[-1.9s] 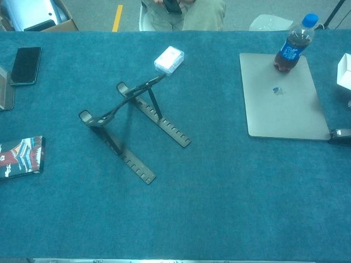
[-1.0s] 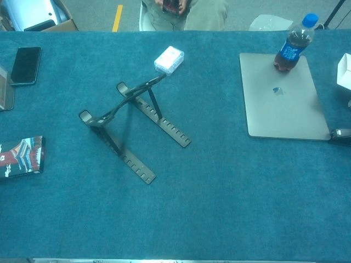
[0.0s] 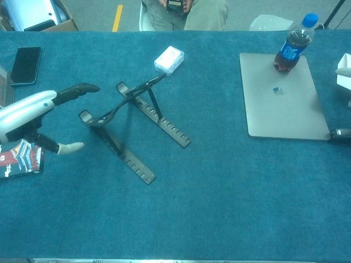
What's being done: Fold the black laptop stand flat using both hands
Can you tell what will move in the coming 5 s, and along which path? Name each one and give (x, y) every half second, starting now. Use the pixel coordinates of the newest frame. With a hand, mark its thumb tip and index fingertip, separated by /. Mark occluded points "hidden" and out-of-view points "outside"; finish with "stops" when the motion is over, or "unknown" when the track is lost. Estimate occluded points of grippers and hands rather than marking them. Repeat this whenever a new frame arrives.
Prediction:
black folding laptop stand: (133, 125) (133, 125) (132, 120) (127, 107) (122, 99) (121, 97) (117, 93) (114, 90) stops
left robot hand: (83, 145)/(99, 89) (98, 131)/(105, 79) (102, 115)/(102, 65) (93, 96)/(89, 47) (89, 90)/(87, 45) (91, 95)/(90, 53) (90, 93)/(88, 51) (85, 90)/(83, 48) (83, 92)/(82, 48) (81, 92)/(80, 46) (78, 92)/(78, 46)
right robot hand: (336, 71)/(350, 11) (341, 72)/(350, 11) (345, 73)/(350, 11) (346, 73)/(350, 11) (346, 73)/(350, 11) (346, 75)/(350, 11) (346, 76)/(350, 11) (330, 85)/(329, 7) (271, 99)/(254, 30) (217, 103)/(196, 47) (177, 111)/(156, 66)

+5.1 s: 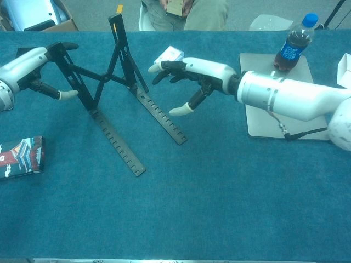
black folding laptop stand: (114, 90) (114, 90) (114, 90) (114, 90) (114, 90) (114, 90) (114, 90) (114, 90) (117, 94) (124, 104) (134, 124)
left robot hand: (77, 93)/(77, 47) (73, 91)/(73, 45) (69, 91)/(69, 45) (66, 90)/(65, 45) (65, 90)/(64, 45) (63, 90)/(61, 44) (61, 90)/(60, 44) (65, 98)/(67, 50) (70, 109)/(76, 60) (75, 121)/(86, 71) (73, 121)/(88, 70)
right robot hand: (170, 113)/(149, 70) (150, 117)/(132, 79) (142, 115)/(127, 80) (141, 108)/(129, 73) (138, 112)/(124, 77) (132, 106)/(121, 73) (130, 102)/(120, 68) (143, 80)/(128, 41) (166, 43)/(150, 2) (179, 35)/(167, 0) (186, 45)/(167, 4)

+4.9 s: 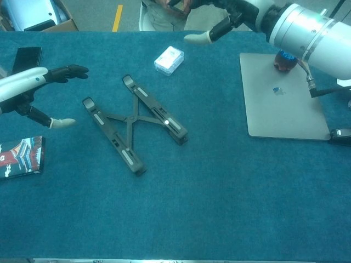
black folding laptop stand: (134, 124) (134, 124) (134, 124) (134, 124) (134, 124) (134, 124) (134, 124) (134, 124) (134, 125) (132, 127) (131, 130)
left robot hand: (75, 121)/(88, 70) (69, 120)/(88, 72) (75, 127)/(102, 86) (82, 129)/(110, 92) (90, 130)/(118, 95) (98, 131)/(125, 97) (101, 131)/(127, 97) (101, 131)/(126, 97) (102, 132)/(128, 97) (105, 133)/(131, 97) (108, 134)/(133, 98)
right robot hand: (185, 38)/(167, 0) (192, 72)/(167, 19) (206, 113)/(169, 64) (209, 128)/(177, 80) (200, 132)/(170, 87) (195, 138)/(165, 97) (192, 141)/(163, 101) (185, 143)/(157, 104) (182, 146)/(153, 107) (177, 150)/(147, 110) (171, 155)/(140, 115)

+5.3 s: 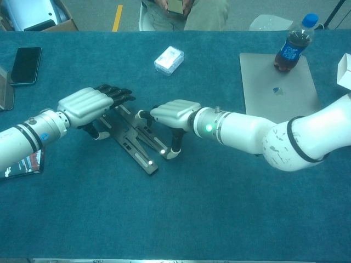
black folding laptop stand: (131, 132) (130, 133) (129, 133) (129, 133) (129, 133) (128, 135) (128, 137) (129, 139) stops
left robot hand: (109, 134)/(135, 99) (93, 130)/(119, 92) (88, 133)/(118, 96) (104, 144)/(139, 112) (112, 145)/(146, 115) (113, 147)/(147, 117) (117, 148)/(147, 123) (121, 148)/(147, 128) (121, 147)/(149, 123) (116, 137)/(145, 104) (67, 97)/(81, 51)
right robot hand: (167, 158)/(136, 117) (176, 143)/(142, 101) (195, 115)/(162, 68) (220, 89)/(192, 37) (228, 88)/(202, 38) (226, 90)/(201, 40) (225, 91)/(200, 40) (225, 90)/(201, 40) (227, 87)/(203, 36) (245, 81)/(224, 29) (296, 77)/(283, 13)

